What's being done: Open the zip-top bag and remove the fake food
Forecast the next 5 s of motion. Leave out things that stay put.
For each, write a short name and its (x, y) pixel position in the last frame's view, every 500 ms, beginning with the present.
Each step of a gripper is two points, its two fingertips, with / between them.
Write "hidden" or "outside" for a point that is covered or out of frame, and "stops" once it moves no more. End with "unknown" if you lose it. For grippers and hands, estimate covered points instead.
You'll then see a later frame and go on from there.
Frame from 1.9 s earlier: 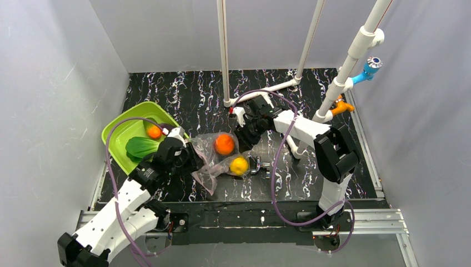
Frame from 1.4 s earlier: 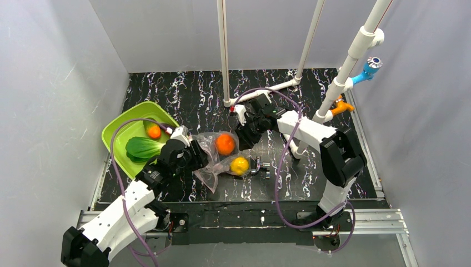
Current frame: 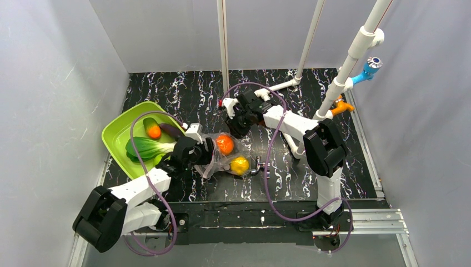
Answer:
robot's left gripper: (211, 152)/(221, 153) (213, 147)/(227, 148) (217, 147)/(230, 148) (219, 147)/(232, 148) (219, 147)/(230, 148) (218, 147)/(229, 148) (218, 146)/(229, 148) (218, 146)/(229, 148) (217, 147)/(229, 149) stops
robot's right gripper: (231, 138)/(233, 135) (228, 142)/(230, 139) (229, 141)/(230, 140) (229, 142)/(230, 141) (229, 143)/(230, 142) (228, 144)/(229, 142) (229, 145)/(230, 143) (230, 143)/(233, 138) (232, 146)/(235, 136) (234, 153)/(236, 141) (235, 143)/(235, 143)

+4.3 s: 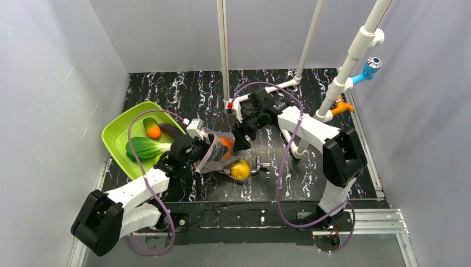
fake orange: (224, 147) (224, 147) (216, 147) (195, 144) (174, 141) (160, 137) (158, 131) (151, 129) hidden hidden (152, 129)
robot's left gripper: (217, 147)/(228, 149) (216, 147)/(227, 148) (208, 146)/(220, 148) (177, 145)/(193, 144) (155, 144)/(169, 137) (157, 134)/(176, 126) (179, 146)/(192, 141) (196, 155)/(206, 153) (186, 147)/(195, 146) (200, 145)/(207, 145) (210, 144)/(218, 143)
robot's right gripper: (233, 151)/(235, 139) (233, 149)/(236, 140) (239, 139)/(239, 139) (242, 135)/(242, 135) (241, 136)/(242, 135) (238, 141)/(243, 132) (244, 148)/(246, 134) (256, 163)/(254, 146) (249, 164)/(249, 148) (239, 144)/(243, 132) (234, 142)/(241, 132)

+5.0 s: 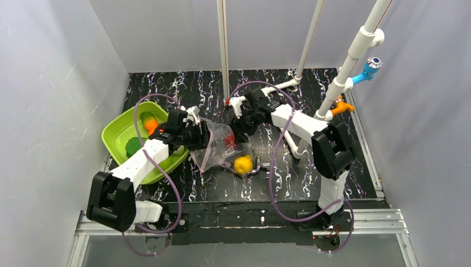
red fake pepper: (230, 140) (231, 141) (231, 139) (231, 138) (228, 137) (217, 144) (197, 144) hidden (148, 135) (155, 135) (159, 136)
robot's left gripper: (208, 145)/(216, 144) (216, 144)/(220, 143) (220, 149)/(227, 147) (221, 147)/(231, 144) (223, 146)/(233, 143) (219, 144)/(228, 143) (207, 151)/(216, 150) (182, 147)/(193, 146) (156, 145)/(167, 141) (137, 140)/(150, 130) (148, 131)/(165, 120)
robot's right gripper: (235, 142)/(241, 132) (232, 141)/(237, 134) (231, 140)/(232, 139) (233, 141)/(233, 141) (233, 141)/(233, 141) (235, 140)/(235, 140) (241, 137)/(241, 137) stops

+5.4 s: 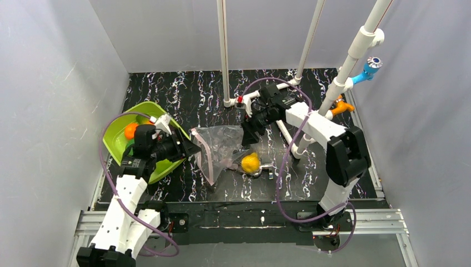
clear zip-top bag: (224, 153) (224, 153) (224, 153) (226, 153) (228, 152) (229, 150) (231, 150) (232, 151) stops
robot's left gripper: (193, 151)/(201, 149) (201, 163)/(208, 161) (198, 163)/(203, 161) (207, 158)/(211, 157) (214, 156)/(220, 155) (222, 153)/(229, 152) (228, 155)/(234, 154) (235, 157)/(236, 157) (227, 153)/(232, 153) (230, 156)/(234, 155) (237, 156)/(243, 156)
robot's right gripper: (241, 145)/(245, 135) (253, 161)/(252, 145) (254, 172)/(250, 154) (244, 153)/(249, 138) (245, 149)/(253, 137) (245, 151)/(251, 139) (251, 156)/(257, 142) (253, 152)/(256, 146) stops

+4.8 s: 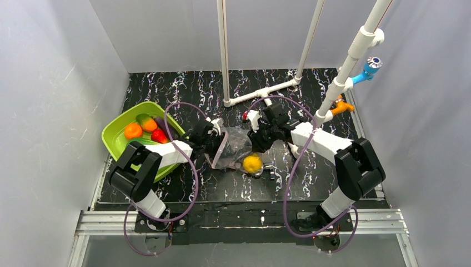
dark fake grapes: (235, 148) (236, 148) (236, 148) (232, 148) (231, 148) (233, 148) (234, 148) (234, 148) (232, 149) (229, 151) (227, 155)
robot's left gripper: (232, 156)/(236, 156) (238, 157)/(244, 157) (244, 159)/(245, 159) (235, 155)/(236, 155) (227, 157)/(230, 156) (221, 156)/(231, 152) (229, 153)/(237, 152) (237, 154)/(242, 153) (235, 151)/(235, 151) (225, 149)/(225, 149) (218, 151)/(219, 151)
robot's right gripper: (252, 150)/(255, 146) (253, 149)/(254, 148) (253, 150)/(253, 150) (251, 149)/(251, 149) (248, 150)/(248, 150) (251, 153)/(251, 153) stops

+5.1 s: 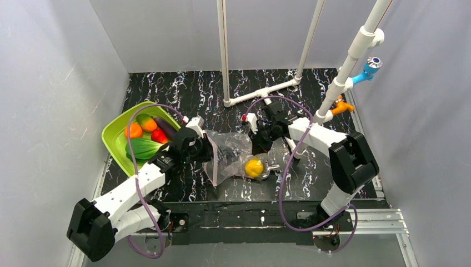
dark fake grapes: (227, 156) (223, 157) (218, 159) (211, 161) (201, 160) (190, 156) (172, 145) (164, 137) hidden hidden hidden
robot's left gripper: (218, 152)/(218, 152) (218, 154)/(218, 154) (214, 155)/(214, 155) (205, 159)/(206, 159) (196, 157)/(196, 157) (178, 151)/(178, 151) (153, 135)/(153, 135) (139, 132)/(161, 127) (162, 133)/(182, 128) (185, 150)/(199, 147) (191, 157)/(204, 155)
robot's right gripper: (252, 153)/(252, 153) (252, 155)/(252, 155) (252, 155)/(252, 155) (252, 154)/(252, 154) (252, 154)/(252, 154) (252, 154)/(252, 154) (252, 154)/(252, 154) (252, 154)/(252, 154) (249, 150)/(249, 150) (248, 146)/(248, 146) (248, 145)/(248, 145)

